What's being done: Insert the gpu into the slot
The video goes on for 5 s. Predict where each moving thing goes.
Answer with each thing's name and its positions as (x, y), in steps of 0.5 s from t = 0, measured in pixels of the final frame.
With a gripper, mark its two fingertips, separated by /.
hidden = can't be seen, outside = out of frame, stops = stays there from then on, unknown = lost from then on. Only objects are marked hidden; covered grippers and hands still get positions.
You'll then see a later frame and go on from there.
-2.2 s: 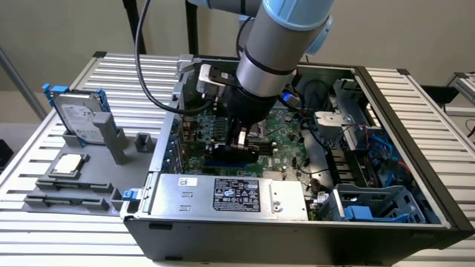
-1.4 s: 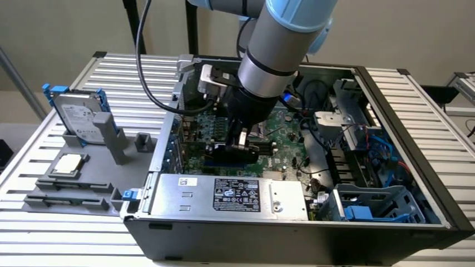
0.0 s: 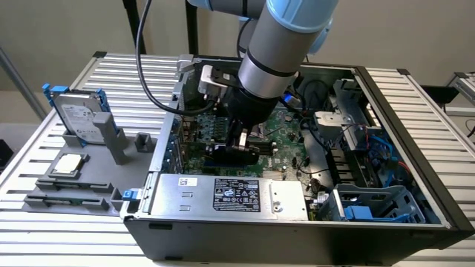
gripper: (228, 146)/(227, 152) (228, 147)/(228, 153) (228, 147)/(228, 153) (228, 147)/(228, 153) (228, 147)/(228, 153) (228, 147)/(227, 153) (228, 148)/(227, 154) (227, 149)/(227, 155) (227, 149)/(227, 156) (228, 142)/(227, 151) (227, 135)/(226, 143)

